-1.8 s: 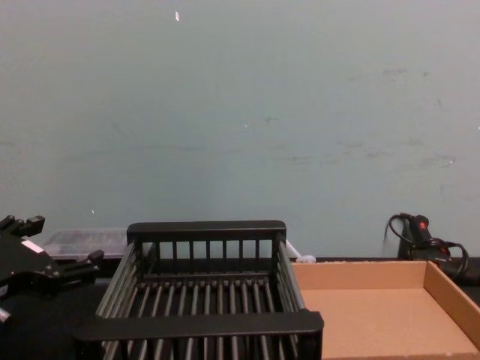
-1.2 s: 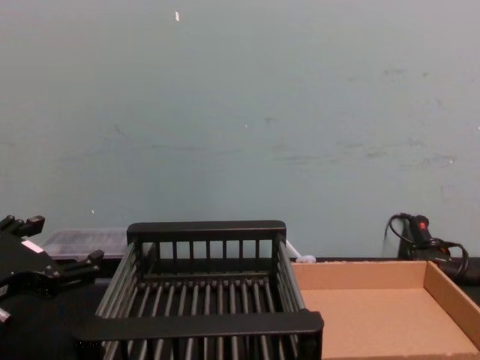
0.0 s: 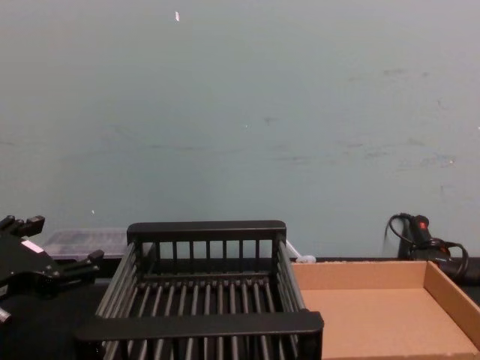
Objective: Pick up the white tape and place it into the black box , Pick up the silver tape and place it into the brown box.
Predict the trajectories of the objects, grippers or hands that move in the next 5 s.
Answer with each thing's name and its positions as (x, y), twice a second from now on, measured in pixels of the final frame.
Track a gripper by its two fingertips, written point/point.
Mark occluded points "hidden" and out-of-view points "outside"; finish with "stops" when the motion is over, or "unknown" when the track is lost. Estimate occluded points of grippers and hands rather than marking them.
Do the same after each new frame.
white tape roll: hidden hidden hidden hidden (477, 343) (455, 313) (419, 290) (380, 271) (346, 259) (309, 247) (277, 243)
robot's right gripper: outside outside outside outside outside outside (443, 258)/(448, 256) (401, 244)/(407, 242) (370, 235)/(375, 234) (336, 222)/(341, 221) (300, 219)/(305, 218)

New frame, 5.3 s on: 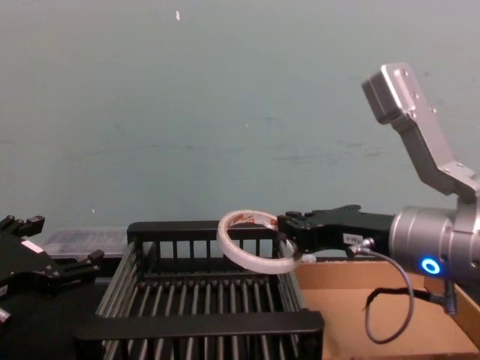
white tape roll: (259, 242) (243, 249) (237, 257) (240, 281) (243, 317) stops
robot's right gripper: (283, 217)/(288, 215) (266, 222)/(271, 220) (259, 231)/(264, 229) (260, 230)/(265, 228) (248, 234)/(272, 224) (241, 237)/(284, 220) (260, 230)/(306, 213) (293, 236)/(341, 220) (334, 256)/(382, 236) (370, 285)/(419, 258) (380, 335)/(427, 297)

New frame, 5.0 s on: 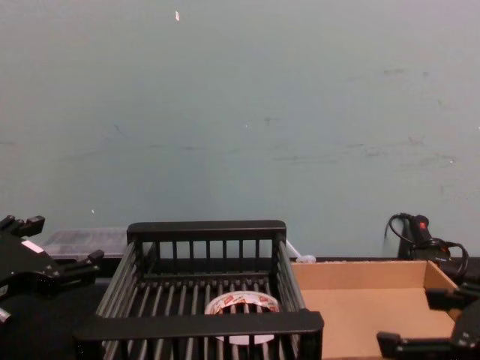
robot's right gripper: (380, 335)/(427, 297) outside/(413, 339) outside outside outside outside outside outside outside stops

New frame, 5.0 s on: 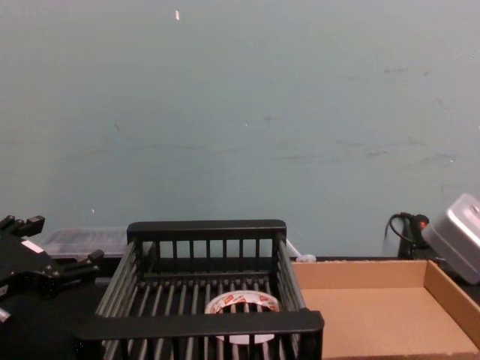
silver tape roll: hidden hidden hidden hidden (398, 321) (415, 310) (410, 301) (398, 292) (386, 289) (380, 291) (381, 295)
robot's right gripper: outside outside outside (376, 323)/(384, 314) (405, 290)/(414, 285) (427, 283)/(436, 279) (426, 278)/(435, 275) (405, 271)/(414, 268) (394, 266)/(403, 263) (389, 271)/(397, 268) (390, 275)/(398, 272)

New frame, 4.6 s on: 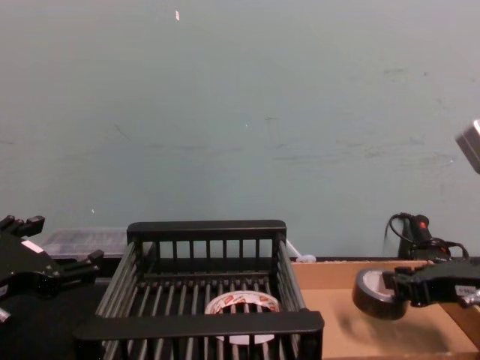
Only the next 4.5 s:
silver tape roll: (380, 294) (381, 295) (382, 319) (382, 324) stops
robot's right gripper: (389, 273)/(397, 271) (390, 275)/(398, 272) (383, 276)/(402, 269) (372, 280)/(412, 266) (379, 296)/(424, 273) (392, 309)/(438, 283) (401, 310)/(449, 281) (398, 307)/(448, 281) (387, 302)/(443, 277) (391, 301)/(448, 281)

